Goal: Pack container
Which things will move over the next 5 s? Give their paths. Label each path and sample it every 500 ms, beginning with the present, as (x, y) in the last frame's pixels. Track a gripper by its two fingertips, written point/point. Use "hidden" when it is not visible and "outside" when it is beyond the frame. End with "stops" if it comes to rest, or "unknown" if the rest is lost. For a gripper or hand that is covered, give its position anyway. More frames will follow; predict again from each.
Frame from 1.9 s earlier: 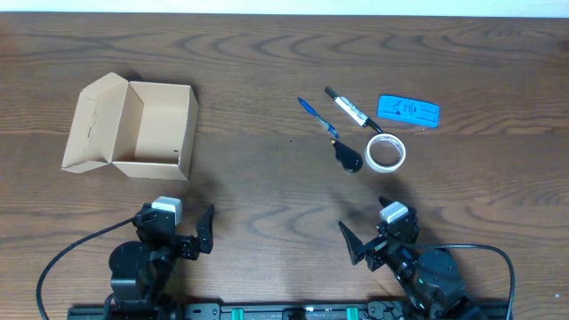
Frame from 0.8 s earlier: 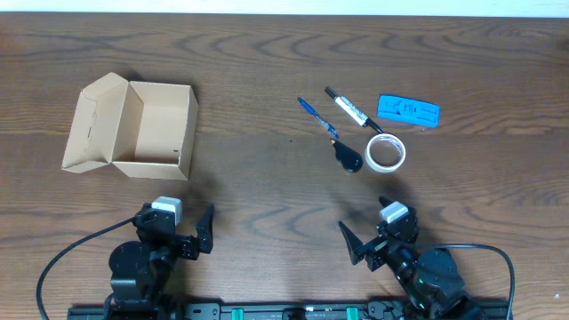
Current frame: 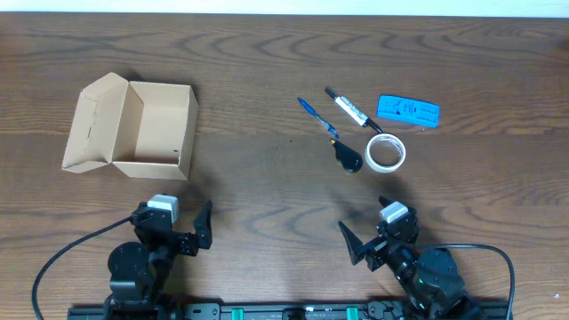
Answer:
open cardboard box: (133, 127) (133, 127) (133, 127) (133, 127) (169, 120) (236, 124) (240, 130) (244, 137) (247, 141) stops
robot's left gripper: (167, 192)/(209, 201) (155, 163)/(200, 171) (164, 116)/(206, 126) (186, 130)/(198, 133) (216, 132)/(216, 132) (249, 157)/(250, 158) (251, 169)/(251, 170) (249, 181)/(249, 182) (254, 182)/(255, 189) (249, 119)/(267, 161) (235, 116)/(262, 152)

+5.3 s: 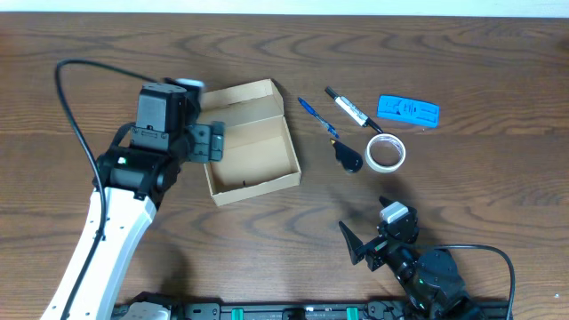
robot's left gripper: (172, 122)/(217, 128) (172, 155)/(214, 146) (198, 160)/(204, 159) (206, 140)/(207, 140) (210, 139)/(211, 139) (211, 138)/(212, 138) (190, 144)/(229, 144) (177, 136)/(223, 141) (163, 183)/(211, 197) (161, 200)/(209, 218) (161, 200)/(209, 218)

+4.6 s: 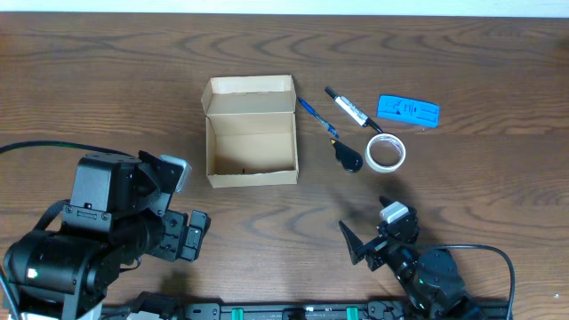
robot's right gripper: (341, 223)/(379, 199) (338, 225)/(375, 199) (338, 218)/(375, 194) (349, 171)/(393, 154) (361, 138)/(406, 123) (370, 138)/(414, 121) (398, 107)/(440, 88) (413, 103)/(446, 81) (406, 109)/(433, 84) (397, 110)/(422, 84) (393, 116)/(417, 90)

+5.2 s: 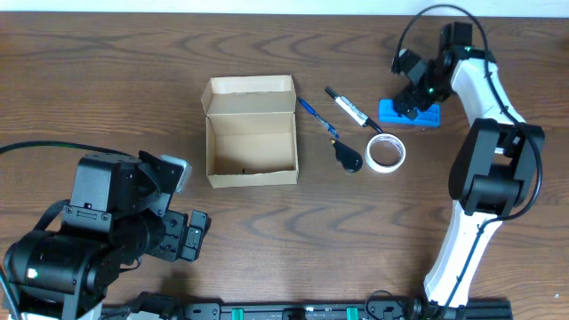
blue rectangular eraser: (409, 113) (409, 112) (409, 112) (409, 112) (409, 112) (409, 111) (409, 110) (400, 94) (354, 58) (269, 109) (252, 137)
robot's right gripper: (396, 107)/(421, 81) (402, 115)/(422, 86) (403, 116)/(420, 87) (399, 125)/(415, 96) (396, 125)/(411, 97) (397, 119)/(408, 101) (398, 115)/(408, 101) (395, 95)/(408, 83) (338, 66)/(349, 48) (258, 121)/(263, 100) (242, 149)/(246, 129)

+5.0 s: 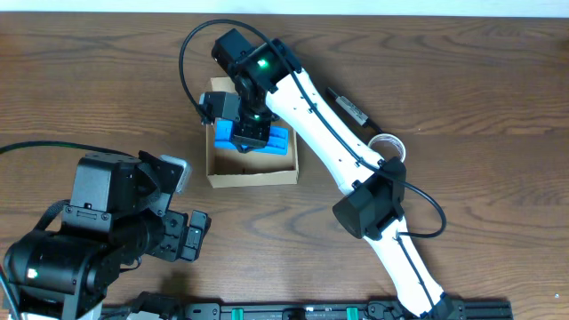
blue rectangular eraser: (252, 137) (248, 154) (247, 162) (249, 167) stops
robot's right gripper: (242, 149)/(246, 129) (239, 166)/(241, 147) (239, 172)/(241, 153) (239, 175)/(241, 150) (237, 157)/(240, 129) (313, 103)/(326, 75) (361, 89)/(382, 69) (381, 121)/(412, 95) (370, 154)/(399, 137) (373, 164)/(400, 152) (368, 170)/(393, 158)

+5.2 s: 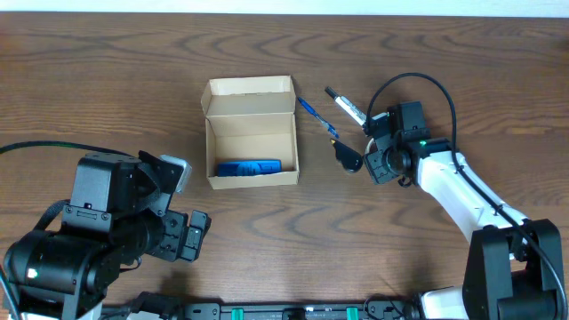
white tape roll: (385, 153) (385, 153) (387, 153) hidden hidden hidden (243, 137) (238, 140) hidden hidden hidden
robot's right gripper: (370, 166)/(392, 156) (369, 169)/(388, 160) (373, 167)/(381, 163) (374, 139)/(375, 139) (299, 84)/(300, 83) (237, 131)/(237, 131) (228, 142)/(228, 142) (228, 146)/(228, 146) (225, 140)/(225, 140) (222, 143)/(222, 142) (213, 146)/(228, 141)

